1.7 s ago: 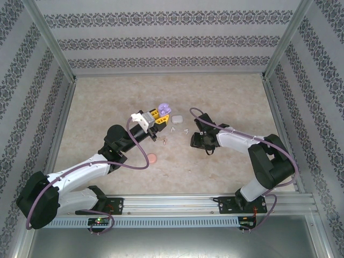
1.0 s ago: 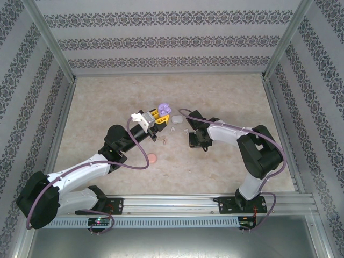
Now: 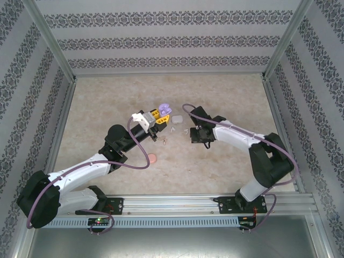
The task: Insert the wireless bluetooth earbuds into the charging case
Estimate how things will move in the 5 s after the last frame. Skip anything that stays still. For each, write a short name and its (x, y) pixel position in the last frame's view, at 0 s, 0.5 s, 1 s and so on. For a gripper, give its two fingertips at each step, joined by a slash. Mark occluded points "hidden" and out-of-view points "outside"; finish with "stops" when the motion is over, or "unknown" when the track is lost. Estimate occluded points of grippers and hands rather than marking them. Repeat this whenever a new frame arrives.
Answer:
purple charging case: (164, 110) (165, 110) (165, 110) (166, 110) (166, 110) (166, 110) (167, 110) (167, 110) (169, 112) (173, 115) (180, 110)
robot's left gripper: (166, 112)/(169, 115) (166, 111)/(169, 114) (167, 112)/(169, 115) (168, 111)/(170, 114) (168, 111)/(170, 114) (168, 111)/(170, 114) (169, 112)/(171, 115) (169, 112)/(171, 115) (170, 114)/(173, 117) (174, 115)/(176, 118) (181, 110)/(183, 113)
robot's right gripper: (197, 138)/(198, 138) (192, 109)/(194, 109) (177, 98)/(179, 97) (171, 103)/(172, 103) (169, 105)/(170, 105) (168, 107)/(169, 107) (167, 109)/(170, 108) (165, 104)/(175, 101) (179, 84)/(181, 84) (168, 102)/(168, 102) (205, 100)/(210, 102)

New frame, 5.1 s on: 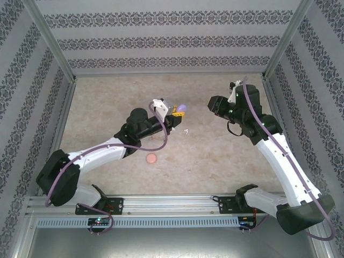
purple charging case: (181, 109) (205, 117) hidden hidden hidden (220, 134) hidden hidden hidden hidden hidden
robot's left gripper: (182, 110)/(184, 112) (205, 121)/(207, 122) (221, 134)/(223, 135) (218, 135)/(222, 135) (214, 135)/(222, 136) (205, 121)/(214, 124) (154, 114)/(167, 116) (130, 125)/(145, 124) (136, 142)/(150, 140) (145, 149)/(158, 147) (150, 152)/(163, 149)
robot's right gripper: (210, 102)/(215, 104) (225, 109)/(232, 114) (229, 107)/(236, 113) (229, 107)/(237, 113) (229, 107)/(237, 114) (229, 104)/(238, 112) (197, 124)/(208, 128) (192, 131)/(204, 135) (186, 141)/(198, 143) stops

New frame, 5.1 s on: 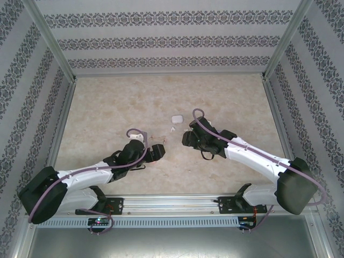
pink charging case: hidden (152, 158) hidden hidden hidden (154, 162) hidden hidden hidden hidden (162, 162)
robot's left gripper: (151, 151)/(163, 148) (142, 152)/(156, 149) (146, 152)/(160, 151) (152, 153)/(166, 153) (150, 151)/(164, 150) (144, 156)/(158, 153) (147, 163)/(161, 161) (148, 163)/(163, 161) (156, 164)/(170, 162) (158, 155)/(172, 152) (126, 129)/(140, 122)
robot's right gripper: (186, 140)/(198, 143) (185, 138)/(197, 142) (185, 139)/(197, 142) (185, 139)/(197, 142) (185, 139)/(197, 142) (185, 139)/(197, 142) (185, 139)/(197, 142) (185, 138)/(197, 141) (186, 138)/(198, 142) (185, 140)/(197, 144) (169, 153)/(181, 159)

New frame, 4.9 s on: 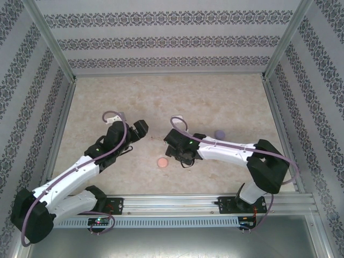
pink charging case: (162, 162) (162, 162) (162, 162) (162, 162) (162, 162) (167, 142) (174, 119) (170, 113) (167, 113) stops
robot's left gripper: (131, 131)/(145, 124) (118, 126)/(132, 118) (117, 126)/(130, 117) (118, 126)/(131, 118) (119, 126)/(133, 118) (125, 128)/(137, 122) (134, 126)/(144, 124) (152, 122)/(161, 123) (161, 116)/(167, 117) (165, 115)/(169, 115) (167, 116)/(169, 116)
robot's right gripper: (172, 153)/(184, 158) (163, 156)/(174, 164) (159, 157)/(170, 165) (159, 159)/(169, 166) (160, 160)/(167, 164) (168, 138)/(174, 143) (173, 114)/(179, 120) (169, 108)/(174, 114) (165, 110)/(170, 117) stops

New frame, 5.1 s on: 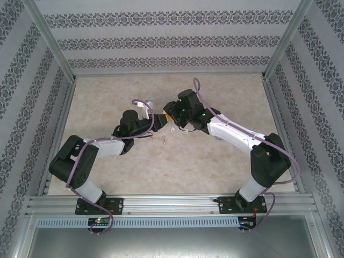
pink charging case: (167, 113) (169, 111) (174, 108) stops
robot's left gripper: (167, 116)/(169, 116) (169, 113)/(170, 114) (173, 110)/(175, 111) stops
robot's right gripper: (165, 110)/(170, 116) (179, 100)/(186, 109) (185, 108)/(193, 111) (176, 110)/(183, 110) (186, 112)/(192, 113) (182, 113)/(186, 113) (179, 113)/(182, 113) (178, 109)/(181, 109) stops

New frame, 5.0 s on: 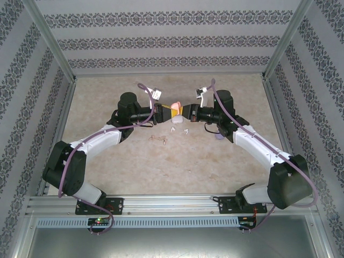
pink charging case: (176, 108) (177, 105) (175, 105) (174, 106) (173, 106) (171, 106) (169, 106) (169, 106) (152, 105) (140, 103) (126, 95)
robot's left gripper: (176, 111)/(177, 112) (174, 110)/(178, 113) (162, 98)/(168, 103) (166, 100)/(170, 106) (167, 107)/(169, 111) (168, 110)/(169, 113) (169, 111)/(169, 113) (168, 111)/(169, 112) (153, 109)/(154, 110) (144, 106)/(146, 108) (126, 96)/(129, 96)
robot's right gripper: (179, 110)/(180, 110) (180, 108)/(180, 108) (183, 100)/(183, 100) (180, 101)/(180, 101) (177, 106)/(178, 106) (173, 106)/(174, 106) (173, 106)/(173, 106) (176, 103)/(182, 99) (189, 109)/(198, 107) (181, 121)/(191, 121) (161, 130)/(170, 131)

